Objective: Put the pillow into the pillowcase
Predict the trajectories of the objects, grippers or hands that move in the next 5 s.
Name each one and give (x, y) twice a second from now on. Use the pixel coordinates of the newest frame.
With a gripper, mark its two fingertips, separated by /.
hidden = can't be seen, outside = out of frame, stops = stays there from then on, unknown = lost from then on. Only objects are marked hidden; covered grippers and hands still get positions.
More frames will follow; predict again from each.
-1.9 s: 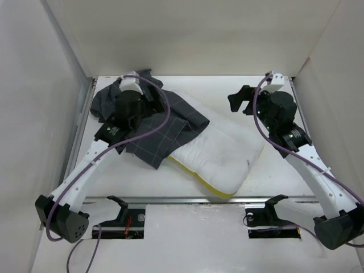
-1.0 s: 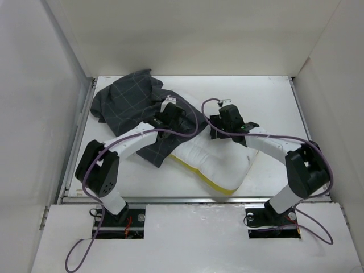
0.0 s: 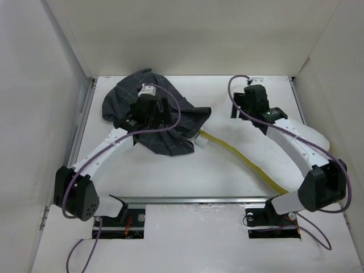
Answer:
dark grey checked pillowcase: (153, 111) (153, 109) (153, 108) (158, 108) (162, 108) (163, 108) (163, 108) (154, 117) (140, 124) stops
robot's left gripper: (149, 119)/(169, 116) (167, 151)/(186, 151) (184, 150)/(188, 150) (166, 128)/(166, 128) (155, 139)/(176, 137) (113, 117)/(127, 105) (117, 113)/(122, 108) (97, 130)/(97, 130) (107, 102)/(124, 91) (168, 124)/(186, 125) (173, 129)/(179, 130)
robot's right gripper: (235, 111)/(253, 112) (197, 108)/(211, 103) (202, 103)/(202, 103) (197, 66)/(197, 66) (209, 68)/(225, 67) (186, 107)/(203, 99) (181, 145)/(193, 136) (168, 162)/(172, 155) (177, 121)/(195, 109) (234, 97)/(255, 100) (229, 118)/(247, 120)

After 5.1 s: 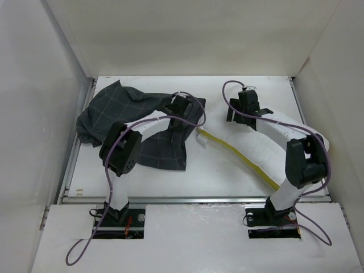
white pillow with yellow band: (265, 138) (265, 139) (259, 141) (251, 140) (245, 142) (240, 146) (235, 148) (234, 149) (233, 150) (232, 155) (227, 154)
dark grey checked pillowcase: (140, 124) (141, 123) (141, 122) (141, 122) (139, 122) (136, 122) (135, 124) (135, 125) (135, 126) (134, 128) (136, 124)
robot's left gripper: (176, 128)/(176, 128) (178, 118)/(178, 118) (180, 115)/(180, 115) (182, 117)/(182, 117) (183, 118)/(183, 118) (182, 116)/(182, 116) (158, 120)/(179, 119) (170, 108)/(189, 111) (177, 114)/(177, 114) (184, 102)/(184, 102) (186, 106)/(186, 106)
robot's right gripper: (229, 117)/(245, 119) (242, 119)/(242, 119) (232, 129)/(232, 129) (226, 117)/(226, 117) (221, 118)/(221, 118) (207, 123)/(208, 123) (193, 128)/(212, 127) (208, 99)/(225, 99) (205, 105)/(205, 105) (191, 119)/(191, 119) (186, 117)/(186, 117)

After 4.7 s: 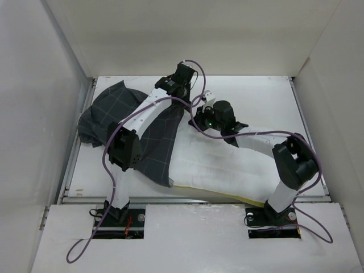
white pillow with yellow band: (230, 157) (225, 152) (223, 149) (224, 146) (224, 141) (222, 141) (221, 141) (221, 141) (221, 141) (216, 142) (211, 149)
dark grey checked pillowcase: (134, 130) (138, 120) (140, 115) (139, 114) (140, 113) (142, 114) (143, 116) (143, 117) (143, 117) (147, 116) (156, 117)
robot's left gripper: (184, 103)/(184, 103) (182, 118)/(188, 119) (160, 136)/(180, 135) (162, 142)/(162, 141) (177, 147)/(177, 147) (182, 157)/(198, 159) (169, 109)/(191, 108) (179, 93)/(196, 99) (184, 95)/(185, 96) (197, 88)/(197, 88) (214, 116)/(214, 116)
robot's right gripper: (188, 122)/(188, 122) (194, 109)/(194, 109) (196, 106)/(213, 103) (183, 157)/(195, 144) (186, 129)/(186, 129) (174, 127)/(187, 125) (214, 108)/(231, 108) (211, 108)/(224, 104) (210, 110)/(212, 109) (198, 111)/(198, 111) (204, 111)/(204, 111)

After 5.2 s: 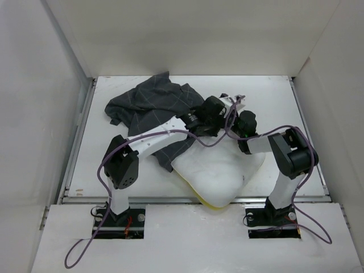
white pillow with yellow band: (210, 154) (209, 157) (209, 158) (209, 156) (209, 152) (202, 140) (186, 127) (174, 124) stops
dark grey checked pillowcase: (161, 118) (160, 120) (160, 120) (160, 118) (160, 115) (154, 111) (136, 115) (124, 120) (123, 119) (123, 119) (129, 114)
robot's left gripper: (217, 128)/(220, 131) (187, 118)/(208, 123) (156, 169)/(175, 168) (158, 174)/(175, 170) (157, 169)/(174, 165) (171, 156)/(172, 156) (181, 158)/(182, 158) (170, 154)/(192, 155) (155, 99)/(176, 97) (158, 92)/(173, 93) (168, 90)/(168, 90)
robot's right gripper: (206, 113)/(208, 113) (225, 115)/(239, 121) (190, 169)/(205, 157) (193, 169)/(193, 169) (196, 161)/(196, 161) (193, 144)/(193, 144) (183, 125)/(183, 125) (174, 129)/(192, 127) (201, 100)/(217, 97) (187, 106)/(197, 97) (191, 108)/(191, 108)

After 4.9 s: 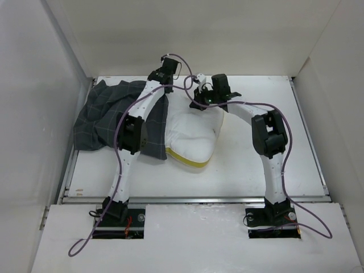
white pillow with yellow band: (172, 125) (183, 122) (185, 131) (186, 140) (182, 158) (182, 158) (184, 151) (197, 131) (202, 122) (202, 121) (192, 115)
dark grey checked pillowcase: (122, 119) (151, 98) (160, 105) (169, 111) (172, 122) (172, 122) (174, 118) (178, 103) (179, 97) (180, 95) (168, 98)
robot's left gripper: (163, 91)/(164, 91) (203, 84)/(203, 84) (216, 114)/(216, 115) (210, 144)/(225, 153) (178, 129)/(200, 132) (138, 167)/(157, 157) (139, 164)/(157, 153) (148, 154)/(165, 145) (158, 142)/(176, 135) (164, 122)/(172, 118) (176, 124)/(176, 124)
robot's right gripper: (190, 106)/(190, 106) (196, 106)/(196, 106) (204, 118)/(204, 118) (211, 126)/(212, 126) (226, 122)/(243, 127) (184, 170)/(201, 158) (169, 177)/(183, 170) (208, 133)/(208, 133) (205, 120)/(205, 120) (203, 115)/(203, 115) (199, 109)/(199, 109)

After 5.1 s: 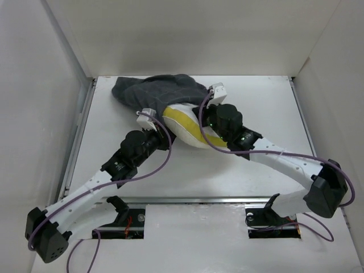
white pillow with yellow band: (188, 113) (168, 117) (165, 120) (161, 120) (159, 120) (158, 121) (153, 118) (162, 114) stops
dark grey checked pillowcase: (163, 99) (146, 107) (145, 106) (145, 108) (145, 109) (143, 109) (141, 108) (156, 104) (160, 105) stops
robot's left gripper: (177, 131)/(177, 132) (180, 149)/(181, 149) (168, 154)/(185, 157) (160, 135)/(181, 135) (173, 116)/(193, 118) (185, 107)/(186, 107) (193, 105)/(193, 105) (209, 127)/(210, 127) (198, 133)/(219, 141) (154, 153)/(176, 153) (147, 147)/(167, 144)
robot's right gripper: (194, 107)/(194, 107) (181, 106)/(181, 106) (170, 122)/(178, 119) (193, 121)/(210, 118) (209, 122)/(223, 122) (204, 130)/(215, 130) (195, 132)/(195, 132) (203, 107)/(203, 107) (210, 115)/(222, 119) (206, 149)/(222, 146) (183, 157)/(197, 149)

